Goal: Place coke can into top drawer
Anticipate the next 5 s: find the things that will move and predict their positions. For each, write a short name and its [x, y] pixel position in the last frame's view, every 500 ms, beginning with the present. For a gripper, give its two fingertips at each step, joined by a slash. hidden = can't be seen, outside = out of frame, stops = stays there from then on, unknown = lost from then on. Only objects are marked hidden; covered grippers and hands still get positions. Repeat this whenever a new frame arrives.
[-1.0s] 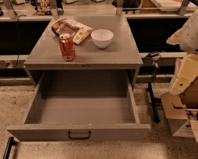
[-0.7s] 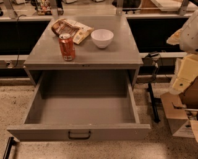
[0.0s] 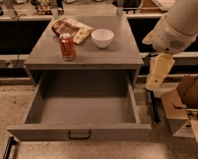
robot gripper with yellow fingers: [150, 88]/[144, 42] [134, 87]/[127, 44] [118, 82]/[112, 40] [101, 73]/[96, 31] [79, 59]/[80, 21] [69, 53]/[78, 21] [61, 50]/[72, 22] [57, 48]/[67, 26] [55, 48]/[63, 34] [56, 47]/[61, 34] [57, 45]/[60, 34]

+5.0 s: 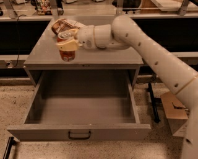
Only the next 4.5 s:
red coke can: [66, 46] [70, 68] [70, 73] [75, 90] [75, 96] [75, 98] [75, 101] [75, 102] [77, 104] [77, 104]
robot gripper with yellow fingers: [57, 45]/[60, 34] [62, 68]/[64, 55] [62, 74]/[65, 61] [67, 91]/[69, 79] [68, 97]/[70, 86] [68, 101]/[69, 89] [68, 103]/[68, 91] [70, 107]/[71, 89] [76, 112]/[80, 79] [81, 109]/[84, 73]

